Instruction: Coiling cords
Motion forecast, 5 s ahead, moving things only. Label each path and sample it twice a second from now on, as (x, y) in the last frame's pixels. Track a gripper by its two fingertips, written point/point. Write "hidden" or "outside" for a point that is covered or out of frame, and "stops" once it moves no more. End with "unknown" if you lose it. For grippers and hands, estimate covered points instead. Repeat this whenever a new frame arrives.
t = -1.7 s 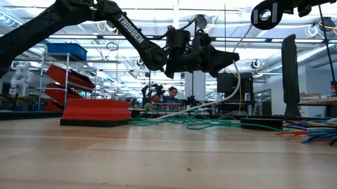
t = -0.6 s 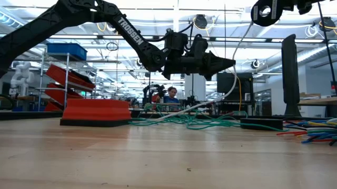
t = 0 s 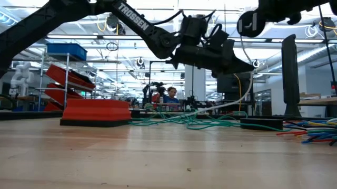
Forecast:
black cable spool: (251, 24) (245, 38) (244, 53) (249, 71) (252, 79) (255, 84) (254, 81) (255, 81) (254, 79) (254, 77) (250, 70)
white cord: (232, 93) (235, 95) (237, 97) (237, 100) (235, 104) (240, 104) (243, 103) (244, 102) (244, 102) (243, 101) (240, 98)
robot's left gripper: (251, 68)/(251, 68) (254, 65)/(254, 65) (254, 68)/(254, 68) (254, 67)/(254, 67) (251, 69)/(251, 69) (247, 72)/(247, 72) (241, 77)/(241, 77) (222, 87)/(222, 87) (249, 86)/(249, 86) (252, 84)/(254, 83) (252, 83)/(253, 79)
robot's right gripper: (248, 18)/(248, 18) (239, 34)/(239, 34) (236, 49)/(236, 49) (247, 67)/(247, 67) (248, 73)/(248, 73) (249, 81)/(249, 81) (248, 72)/(248, 72) (250, 73)/(250, 73) (248, 71)/(248, 71) (247, 69)/(247, 69) (242, 58)/(242, 58)

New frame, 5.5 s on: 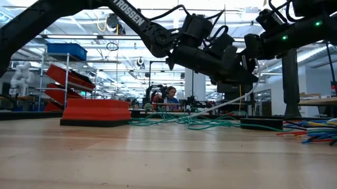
black cable spool: (246, 63) (246, 63) (246, 63) (246, 63) (246, 65) (245, 70) (247, 76) (247, 78) (244, 65) (242, 49) (238, 46)
white cord: (237, 96) (236, 95) (236, 95) (235, 94) (233, 94) (228, 91) (218, 79) (210, 74) (204, 82) (205, 88) (212, 90)
robot's left gripper: (252, 82)/(256, 79) (257, 80)/(260, 79) (263, 90)/(263, 89) (255, 88)/(256, 88) (258, 88)/(259, 87) (249, 78)/(249, 78) (236, 64)/(236, 64) (228, 60)/(228, 60) (218, 77)/(218, 77) (229, 74)/(229, 74) (237, 65)/(238, 65)
robot's right gripper: (237, 57)/(237, 57) (237, 55)/(237, 55) (237, 55)/(237, 55) (237, 57)/(237, 57) (237, 57)/(237, 57) (239, 65)/(239, 65) (241, 69)/(241, 69) (241, 72)/(241, 72) (236, 55)/(236, 55) (240, 40)/(240, 40) (237, 41)/(237, 41)

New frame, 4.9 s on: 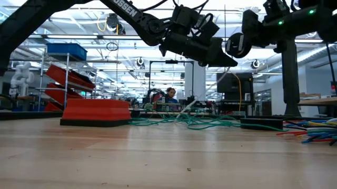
black cable spool: (239, 46) (236, 48) (239, 43) (243, 38) (245, 37) (242, 45) (238, 57) (235, 62) (239, 63) stops
white cord: (209, 89) (224, 94) (223, 91) (224, 89) (225, 88) (226, 88) (226, 89) (228, 92) (239, 94) (241, 94) (237, 94)
robot's left gripper: (235, 64)/(236, 63) (237, 71)/(238, 71) (236, 71)/(238, 71) (235, 72)/(237, 72) (235, 73)/(237, 73) (239, 72)/(239, 72) (245, 64)/(245, 64) (246, 76)/(246, 76) (256, 73)/(256, 73) (258, 69)/(258, 69) (255, 73)/(255, 73)
robot's right gripper: (237, 40)/(237, 40) (236, 42)/(236, 42) (240, 36)/(240, 36) (244, 30)/(244, 30) (248, 27)/(248, 27) (242, 39)/(242, 39) (237, 56)/(237, 56) (234, 59)/(234, 59) (234, 62)/(234, 62) stops

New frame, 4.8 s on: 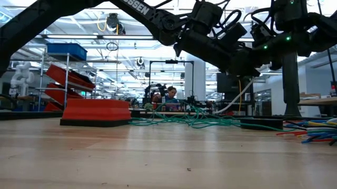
black cable spool: (240, 63) (239, 65) (243, 68) (243, 73) (243, 76) (239, 68) (238, 56) (240, 47) (242, 70) (248, 113) (256, 116)
white cord: (240, 94) (233, 94) (232, 79) (226, 75) (220, 74) (213, 81) (213, 80) (217, 82) (220, 81) (222, 94) (221, 109)
robot's left gripper: (257, 73)/(257, 73) (251, 75)/(251, 75) (246, 62)/(246, 62) (242, 56)/(242, 56) (236, 57)/(236, 57) (227, 65)/(227, 65) (227, 59)/(227, 59) (229, 58)/(229, 58) (230, 57)/(230, 57) (226, 72)/(226, 72) (219, 88)/(222, 88)
robot's right gripper: (235, 64)/(235, 64) (235, 65)/(235, 65) (242, 64)/(242, 64) (240, 68)/(240, 68) (239, 73)/(239, 73) (234, 62)/(234, 62) (234, 47)/(234, 47) (237, 40)/(237, 40) (241, 31)/(241, 31) (242, 34)/(242, 34) (248, 64)/(253, 64)

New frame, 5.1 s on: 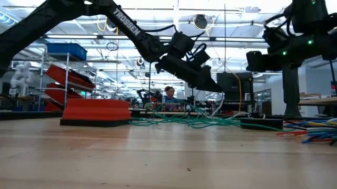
robot's left gripper: (219, 91)/(221, 90) (217, 82)/(218, 81) (224, 110)/(226, 110) (231, 99)/(233, 99) (232, 98)/(234, 97) (226, 108)/(228, 109) stops
robot's right gripper: (248, 69)/(253, 68) (234, 51)/(237, 53) (238, 79)/(242, 80) (241, 98)/(245, 98) (235, 82)/(240, 81) (232, 68)/(237, 67) (228, 77)/(232, 74) (244, 98)/(248, 97) (241, 112)/(245, 111) (248, 107)/(252, 106) (251, 114)/(256, 113)

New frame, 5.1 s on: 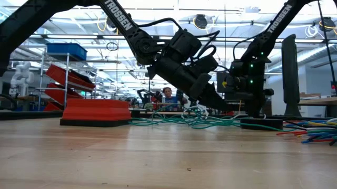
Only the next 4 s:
black cable spool: (256, 116) (251, 108) (245, 100) (236, 75) (235, 56) (232, 40) (219, 15) (218, 11) (219, 12)
white cord: (217, 114) (222, 114) (226, 113) (232, 107) (233, 96) (229, 83) (219, 65) (218, 62) (218, 65)
robot's left gripper: (227, 110)/(228, 110) (226, 110)/(228, 111) (225, 111)/(227, 112) (226, 109)/(228, 110) (223, 90)/(226, 91) (217, 54)/(220, 56) (220, 56)/(225, 57) (221, 56)/(225, 57) (221, 67)/(225, 68)
robot's right gripper: (252, 117)/(257, 115) (248, 108)/(248, 108) (246, 94)/(246, 94) (240, 70)/(240, 70) (239, 52)/(239, 52) (237, 37)/(237, 37) (225, 15)/(225, 15) (223, 10)/(223, 10) (224, 12)/(224, 12)

